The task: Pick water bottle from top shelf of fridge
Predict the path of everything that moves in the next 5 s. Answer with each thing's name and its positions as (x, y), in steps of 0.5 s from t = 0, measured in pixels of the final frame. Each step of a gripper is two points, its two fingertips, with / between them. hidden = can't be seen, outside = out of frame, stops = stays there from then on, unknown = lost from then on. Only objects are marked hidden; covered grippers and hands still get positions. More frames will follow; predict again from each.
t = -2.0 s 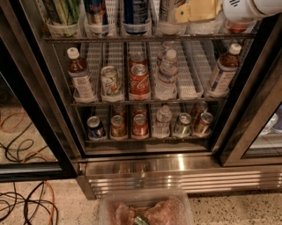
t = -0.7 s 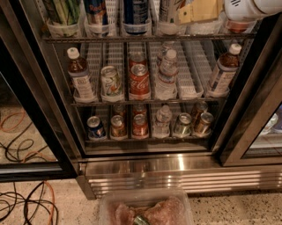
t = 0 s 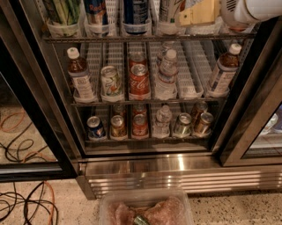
robot gripper: (179, 19)/(187, 5) (179, 19)/(187, 5) (177, 12)/(187, 2) (175, 5)/(187, 0) (177, 5)/(189, 0) (183, 5)/(196, 0) (180, 5)/(193, 0) (177, 5)/(190, 0) (185, 4)/(198, 0) (190, 4)/(202, 0) (194, 4)/(206, 1)

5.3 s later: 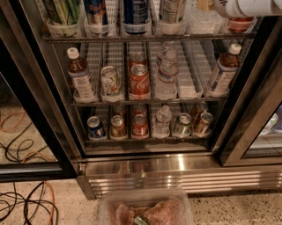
robot gripper: (197, 4)/(209, 1) (189, 5)/(204, 1) (171, 6)/(194, 0) (169, 7)/(195, 0) (166, 7)/(197, 1) (169, 8)/(199, 1) (183, 7)/(205, 3) (183, 7)/(205, 3) (182, 7)/(205, 3) (173, 7)/(202, 2) (165, 8)/(198, 1)

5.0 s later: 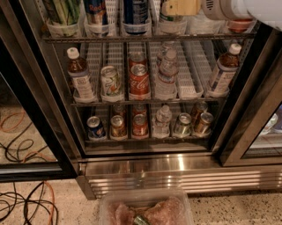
clear water bottle: (203, 13) (203, 13) (203, 13) (203, 13) (202, 13) (201, 11) (200, 10) (200, 9) (199, 8) (199, 6) hidden
robot gripper: (165, 8)/(198, 1) (172, 7)/(202, 2) (186, 6)/(208, 4) (187, 6)/(209, 4) (188, 6)/(209, 4) (187, 4)/(208, 2) (185, 2)/(208, 0) (186, 1)/(208, 0) outside outside outside

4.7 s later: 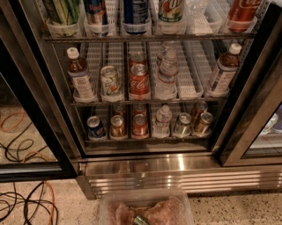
clear water bottle: (198, 4) hidden hidden hidden hidden (226, 2) (228, 3) (230, 4) (232, 6) (231, 9) (231, 12)
clear water bottle: (197, 8) (197, 8) (198, 8) (199, 10) (202, 12) (205, 15) stops

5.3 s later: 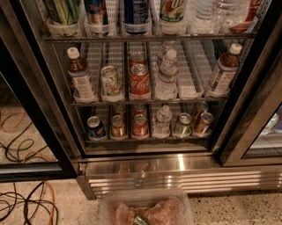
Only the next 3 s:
clear water bottle: (232, 13) (231, 14) (230, 15) (230, 16) (230, 16) (229, 16) (227, 15)

